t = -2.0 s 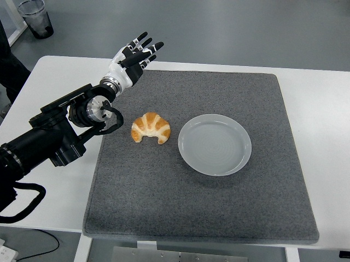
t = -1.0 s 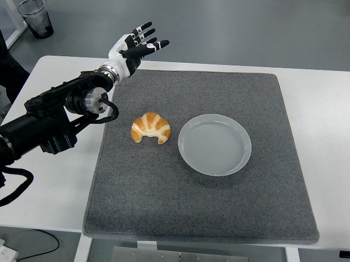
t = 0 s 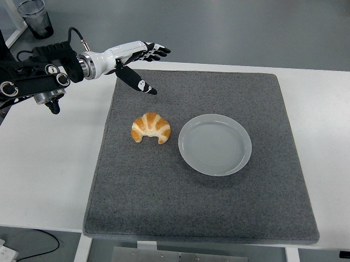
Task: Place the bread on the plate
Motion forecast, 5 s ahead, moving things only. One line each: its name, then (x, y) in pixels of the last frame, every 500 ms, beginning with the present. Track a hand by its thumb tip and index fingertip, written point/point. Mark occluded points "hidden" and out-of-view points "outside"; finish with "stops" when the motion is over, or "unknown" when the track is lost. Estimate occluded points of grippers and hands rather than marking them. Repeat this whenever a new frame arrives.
croissant: (151, 127) (151, 127) (151, 127) (151, 127) (151, 127) (151, 127) (151, 127) (152, 126) (156, 118) (164, 99) (175, 62)
black and white robot hand: (156, 93)/(170, 51) (146, 119)/(172, 81) (141, 131)/(167, 96) (139, 135)/(164, 101) (146, 139)/(170, 106) (149, 143)/(174, 111) (150, 143)/(174, 113) (153, 137)/(171, 116) (159, 126)/(173, 114) (167, 108)/(182, 96) (179, 73)/(196, 58)

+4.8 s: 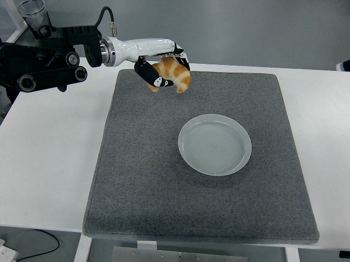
croissant: (170, 74) (183, 47) (221, 66) (239, 100) (232, 123) (219, 135) (214, 143) (215, 146) (217, 146) (219, 143) (218, 142)
black and white robot hand: (173, 83)/(189, 70) (187, 58)/(205, 42) (224, 77)/(245, 62) (241, 110)/(264, 98) (233, 132)/(255, 122) (220, 142)/(240, 134) (215, 150)/(234, 143) (216, 153)/(235, 146) (215, 156)/(240, 142) (218, 151)/(254, 122) (233, 111)/(257, 70)

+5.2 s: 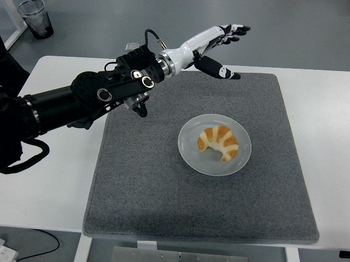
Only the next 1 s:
black and white robot hand: (240, 77)/(250, 28) (191, 32)/(174, 9) (162, 39)/(148, 30)

